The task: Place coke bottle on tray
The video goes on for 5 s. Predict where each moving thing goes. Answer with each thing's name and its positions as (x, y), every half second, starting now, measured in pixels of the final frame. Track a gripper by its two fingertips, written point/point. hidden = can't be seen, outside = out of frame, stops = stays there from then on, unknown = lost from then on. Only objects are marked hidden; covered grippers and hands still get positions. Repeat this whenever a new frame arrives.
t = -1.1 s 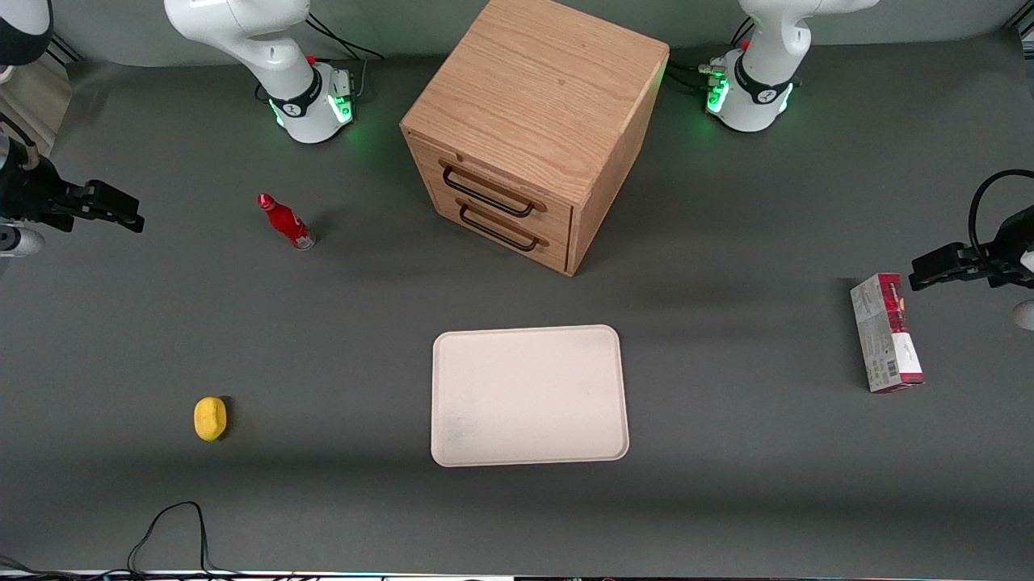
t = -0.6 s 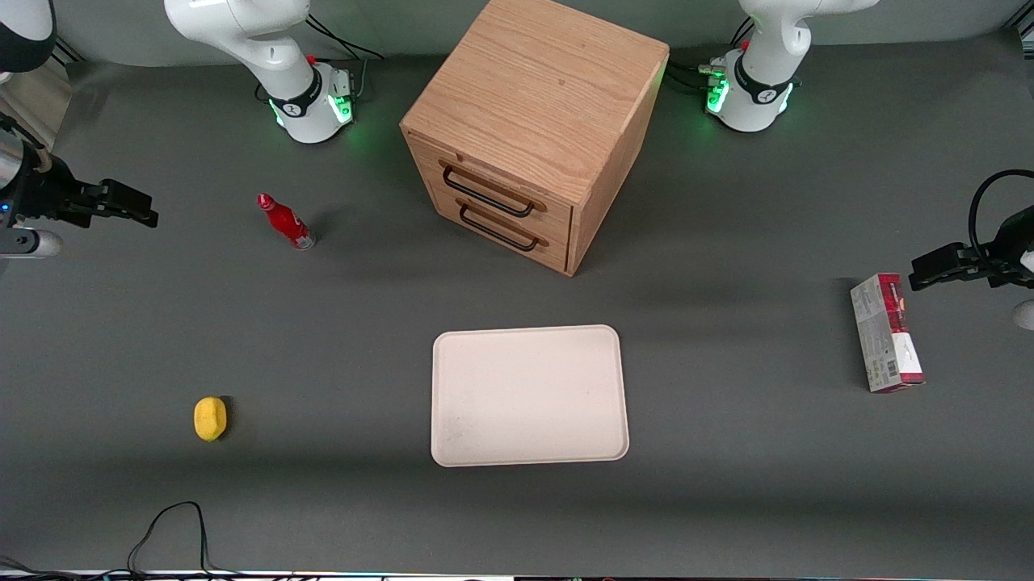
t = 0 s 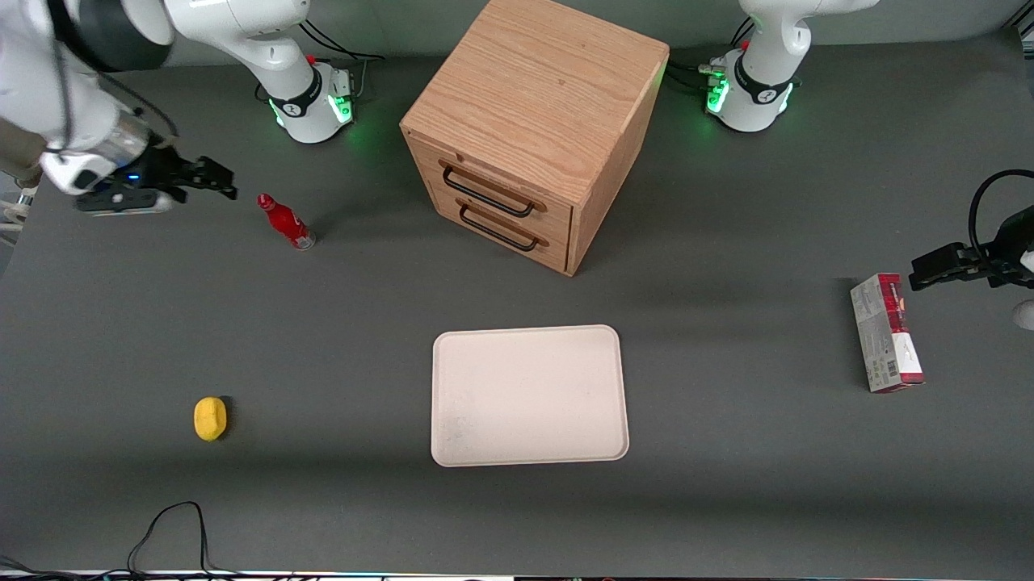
red coke bottle: (288, 223) (288, 223) (288, 223) (287, 226) (251, 240) (220, 275) (282, 333) (396, 399) (441, 421) (450, 425) (451, 426)
gripper: (190, 198)/(236, 195) (243, 203)/(283, 200) (253, 209)/(286, 207) (264, 212)/(278, 211) (227, 221)/(242, 220) (174, 255)/(195, 253) (243, 325)/(265, 321) (375, 395)/(394, 388) (420, 410)/(438, 404) (428, 412)/(445, 406) (401, 422)/(448, 408)

